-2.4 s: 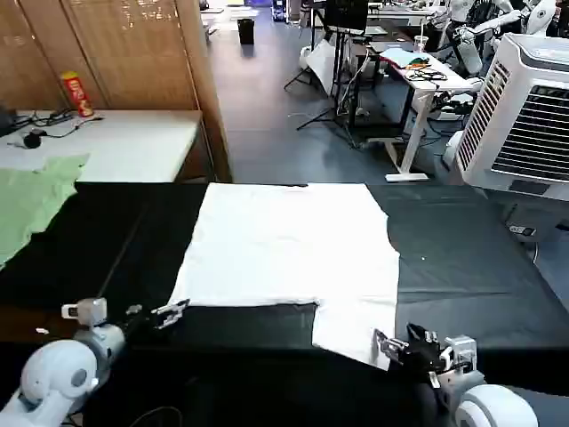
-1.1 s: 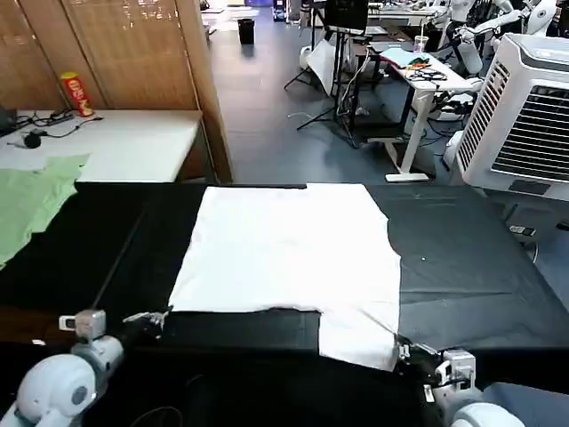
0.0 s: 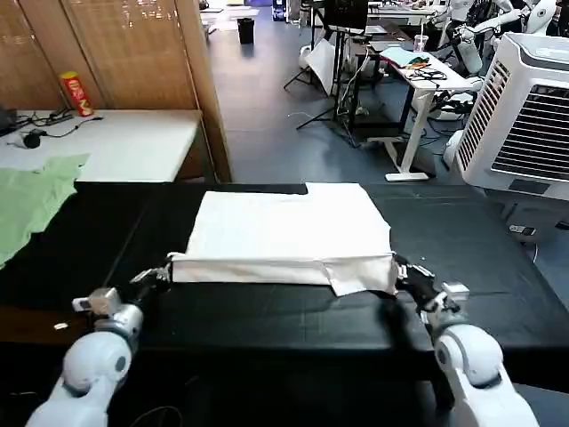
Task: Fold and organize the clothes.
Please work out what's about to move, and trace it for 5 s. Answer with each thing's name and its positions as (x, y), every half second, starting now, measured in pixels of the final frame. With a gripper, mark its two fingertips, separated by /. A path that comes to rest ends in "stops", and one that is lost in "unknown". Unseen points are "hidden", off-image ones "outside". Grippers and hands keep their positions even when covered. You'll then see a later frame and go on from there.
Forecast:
white printed T-shirt: (293, 238) (290, 235) (290, 235) (290, 235) (289, 237) (286, 255) (285, 264) stops
robot's left gripper: (173, 256)/(173, 256) (165, 243)/(193, 241) (164, 249)/(191, 247) (180, 265)/(180, 265) (179, 272)/(179, 272) (168, 297)/(168, 297) (144, 309)/(176, 310) (147, 264)/(178, 264) (172, 209)/(197, 205) (189, 209)/(212, 206) (198, 211)/(201, 211)
robot's right gripper: (384, 243)/(384, 243) (363, 239)/(389, 236) (376, 266)/(402, 261) (386, 273)/(389, 272) (394, 277)/(394, 277) (397, 309)/(397, 309) (383, 314)/(415, 307) (384, 229)/(414, 225) (364, 197)/(389, 194) (347, 198)/(370, 196) (353, 206)/(365, 205)

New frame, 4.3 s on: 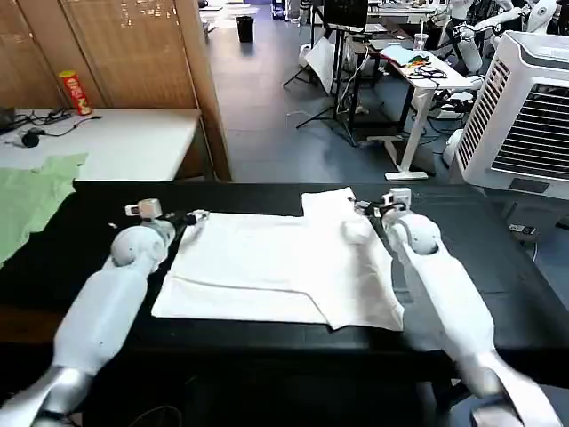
white printed T-shirt: (284, 265) (284, 265) (284, 265) (284, 265) (283, 267) (281, 276) (280, 285) stops
robot's left gripper: (189, 210)/(212, 206) (189, 210)/(209, 207) (199, 214)/(199, 214) (199, 212)/(199, 212) (188, 208)/(188, 208) (165, 232)/(165, 232) (166, 264)/(166, 264) (149, 272)/(178, 276) (159, 253)/(186, 252) (179, 259)/(184, 258) (182, 257)/(182, 257)
robot's right gripper: (350, 196)/(374, 193) (348, 203)/(371, 202) (357, 209)/(359, 209) (358, 195)/(359, 195) (376, 196)/(376, 196) (385, 238)/(385, 238) (381, 277)/(381, 277) (372, 261)/(400, 256) (373, 238)/(400, 237) (366, 245)/(379, 244) (378, 245)/(379, 245)

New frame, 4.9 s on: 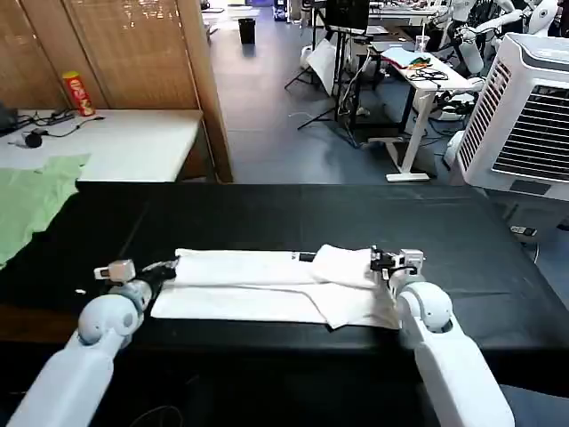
white printed T-shirt: (279, 285) (280, 285) (280, 285) (281, 285) (257, 282) (216, 278) (239, 281) (258, 282) (263, 282) stops
robot's left gripper: (183, 259)/(183, 259) (168, 255)/(194, 252) (152, 250)/(178, 246) (172, 273)/(179, 272) (180, 282)/(180, 282) (123, 255)/(123, 255) (171, 262)/(171, 262) (267, 263)/(267, 263) (297, 263)/(297, 263) (298, 262)/(324, 261) (245, 240)/(273, 241)
robot's right gripper: (376, 244)/(377, 244) (368, 243)/(394, 243) (379, 242)/(408, 241) (380, 241)/(409, 240) (380, 240)/(409, 239) (384, 239)/(414, 238) (388, 245)/(418, 244) (391, 249)/(421, 248) (388, 250)/(418, 250) (372, 248)/(401, 246) (320, 256)/(347, 247)

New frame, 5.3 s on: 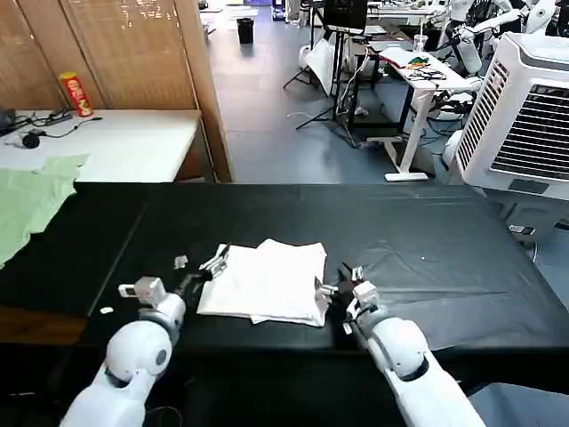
white printed T-shirt: (265, 282) (265, 282) (265, 282) (231, 274) (131, 243) (176, 251) (210, 263) (230, 270) (239, 268) (261, 265) (261, 265)
robot's left gripper: (208, 243)/(235, 243) (203, 263)/(226, 257) (218, 272)/(218, 272) (199, 259)/(199, 259) (110, 214)/(110, 214) (192, 236)/(192, 236) (242, 239)/(272, 247) (231, 234)/(261, 241) (218, 241)/(249, 248) (207, 249)/(237, 255) (187, 261)/(220, 265)
robot's right gripper: (315, 273)/(340, 260) (331, 251)/(359, 243) (332, 244)/(361, 237) (344, 243)/(373, 236) (346, 245)/(375, 238) (346, 254)/(376, 248) (321, 271)/(349, 264) (285, 273)/(312, 270) (281, 268)/(282, 268) (302, 251)/(326, 249) (336, 261)/(366, 253)

